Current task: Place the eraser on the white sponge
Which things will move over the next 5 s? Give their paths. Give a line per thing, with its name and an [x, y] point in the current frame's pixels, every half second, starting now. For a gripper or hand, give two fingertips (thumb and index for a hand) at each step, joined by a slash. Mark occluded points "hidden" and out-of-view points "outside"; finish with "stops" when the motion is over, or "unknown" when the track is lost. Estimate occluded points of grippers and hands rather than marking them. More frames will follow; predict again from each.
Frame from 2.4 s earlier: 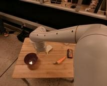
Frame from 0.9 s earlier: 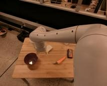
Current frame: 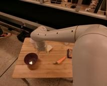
human hand: outside [23, 23]/[23, 26] [8, 32]/[8, 34] outside outside outside outside outside outside outside outside
robot's right gripper: [38, 56]/[48, 54] [44, 52]/[54, 51] [53, 50]/[62, 51] [58, 52]/[67, 53] [62, 52]/[71, 53] [65, 53]/[73, 54] [65, 53]/[73, 54] [64, 53]/[72, 54] [65, 53]/[74, 54] stops

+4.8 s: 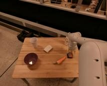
black and orange eraser: [70, 54] [70, 54] [70, 54] [69, 53] [67, 51] [64, 50] [59, 49] [55, 47] [52, 47] [50, 47] [49, 47]
robot's right gripper: [66, 53]/[74, 54] [66, 54]/[74, 54] [67, 54]/[71, 54] [69, 53]/[70, 53] [67, 52]/[68, 52] [63, 51]/[64, 50] [58, 49]/[59, 49] [54, 47]/[55, 47] [52, 47]/[53, 46] [51, 48]/[51, 47] [49, 48]/[49, 47]

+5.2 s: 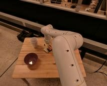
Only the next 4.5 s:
robot's right gripper: [48, 48]/[49, 47] [48, 47]/[49, 47] [48, 49]/[51, 47] [45, 49]/[53, 45] [45, 49]/[53, 44] [45, 49]/[53, 44] [45, 48]/[54, 43] [44, 51]/[53, 45] [43, 51]/[53, 45] [43, 51]/[53, 45]

